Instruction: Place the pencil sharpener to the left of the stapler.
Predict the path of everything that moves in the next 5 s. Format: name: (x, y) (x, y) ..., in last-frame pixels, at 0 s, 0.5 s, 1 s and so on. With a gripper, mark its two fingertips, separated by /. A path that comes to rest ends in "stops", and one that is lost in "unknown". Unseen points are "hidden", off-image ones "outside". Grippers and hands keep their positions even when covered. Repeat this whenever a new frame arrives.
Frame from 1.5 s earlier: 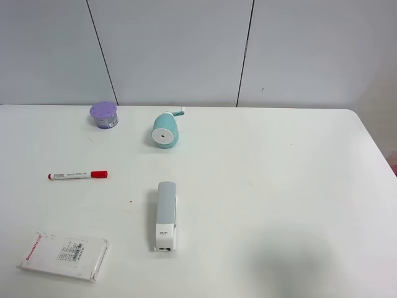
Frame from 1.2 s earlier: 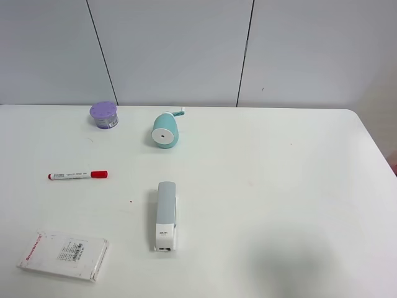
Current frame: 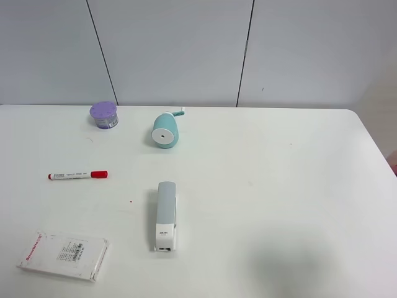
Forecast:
teal pencil sharpener: (166, 130) (166, 130) (166, 130) (166, 130) (166, 130) (166, 130) (166, 130) (166, 130) (155, 103) (124, 151) (111, 196)
black robot gripper: outside outside (102, 61)/(153, 61) (120, 83)/(167, 83) (134, 107)/(177, 106) (145, 120)/(185, 119) (149, 134)/(186, 135) (154, 135)/(180, 137) (138, 107)/(171, 111) (104, 153)/(141, 157) (92, 198)/(127, 202)

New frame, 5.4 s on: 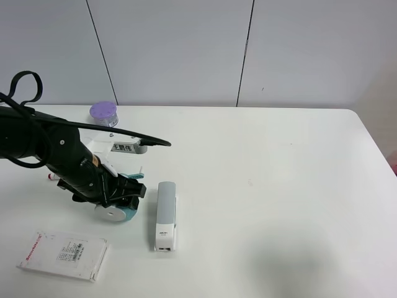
black robot gripper: (101, 206)/(135, 209) (103, 210)/(137, 214) (100, 209)/(141, 213) (93, 202)/(147, 205) (72, 165)/(128, 164) (18, 85)/(51, 87) outside outside outside outside outside

